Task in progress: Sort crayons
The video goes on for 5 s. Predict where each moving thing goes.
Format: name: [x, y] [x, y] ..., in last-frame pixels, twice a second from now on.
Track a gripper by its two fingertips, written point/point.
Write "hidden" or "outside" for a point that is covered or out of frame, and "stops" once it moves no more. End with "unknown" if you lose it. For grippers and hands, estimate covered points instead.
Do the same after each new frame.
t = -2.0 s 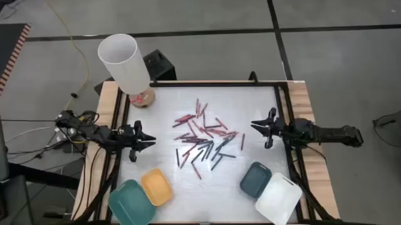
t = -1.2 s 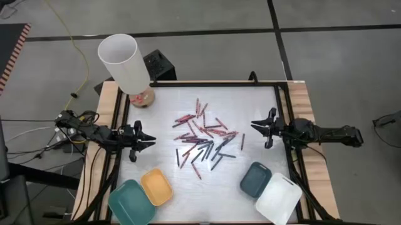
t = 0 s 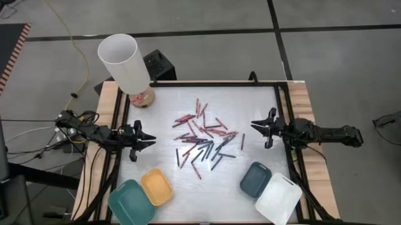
robot's left gripper: [156, 138]/[155, 141] [156, 137]/[155, 140] [155, 135]/[155, 138] [155, 134]/[155, 137] [153, 125]/[153, 128] [153, 125]/[153, 127] [153, 125]/[153, 128] stops
robot's right gripper: [248, 127]/[248, 124] [253, 120]/[253, 117] [255, 118]/[255, 116] [257, 115]/[257, 113] [253, 110]/[254, 108] [252, 120]/[255, 119] [247, 135]/[250, 133] [242, 139]/[248, 136] [240, 137]/[247, 134] [240, 136]/[248, 135] [241, 142]/[249, 141]

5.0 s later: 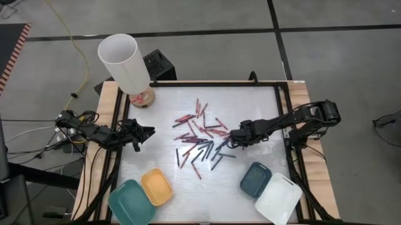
robot's right gripper: [241, 142]/[249, 141] [244, 143]/[248, 142] [246, 142]/[246, 142] [244, 145]/[244, 145] [255, 167]/[255, 167] [258, 177]/[258, 177] [278, 195]/[278, 195] [277, 197]/[277, 197] [273, 195]/[273, 195] stops

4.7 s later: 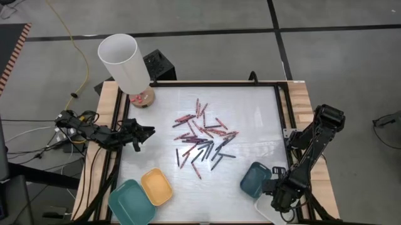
robot's right gripper: [275, 193]/[275, 193] [275, 194]/[275, 193] [276, 194]/[276, 193] [277, 195]/[277, 194] [275, 200]/[276, 197] [262, 198]/[263, 195] [236, 165]/[237, 161] [233, 159]/[234, 150] [229, 159]/[229, 151] [230, 157]/[230, 151] [231, 155]/[231, 155]

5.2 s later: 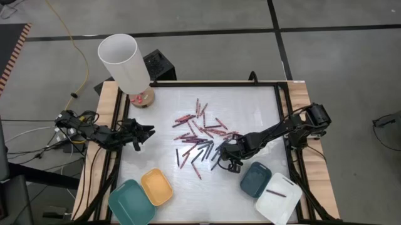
robot's right gripper: [231, 155]/[231, 155] [230, 155]/[230, 155] [244, 168]/[244, 167] [263, 174]/[263, 174] [260, 175]/[260, 175] [264, 182]/[264, 182] [261, 179]/[261, 179] stops

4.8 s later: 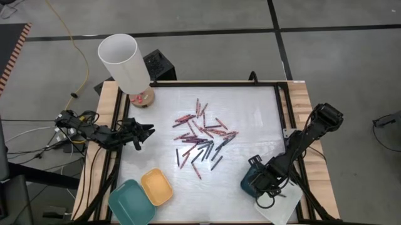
robot's right gripper: [259, 180]/[259, 179] [259, 179]/[259, 178] [259, 180]/[258, 177] [255, 181]/[254, 178] [231, 171]/[230, 168] [216, 156]/[216, 153] [220, 165]/[218, 161] [219, 166]/[216, 160] [219, 163]/[218, 161] [218, 164]/[218, 163] [223, 166]/[223, 166]

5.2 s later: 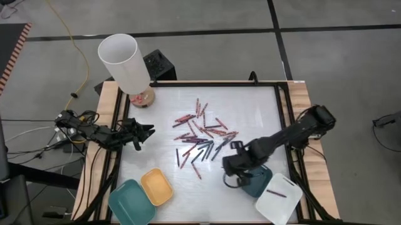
robot's right gripper: [235, 168]/[235, 168] [257, 176]/[257, 176] [259, 178]/[259, 178] [259, 177]/[259, 177] [259, 178]/[259, 178] [259, 179]/[259, 179] [260, 181]/[260, 180] [260, 181]/[258, 179] [255, 180]/[254, 178] [227, 156]/[227, 154] [221, 149]/[220, 146]

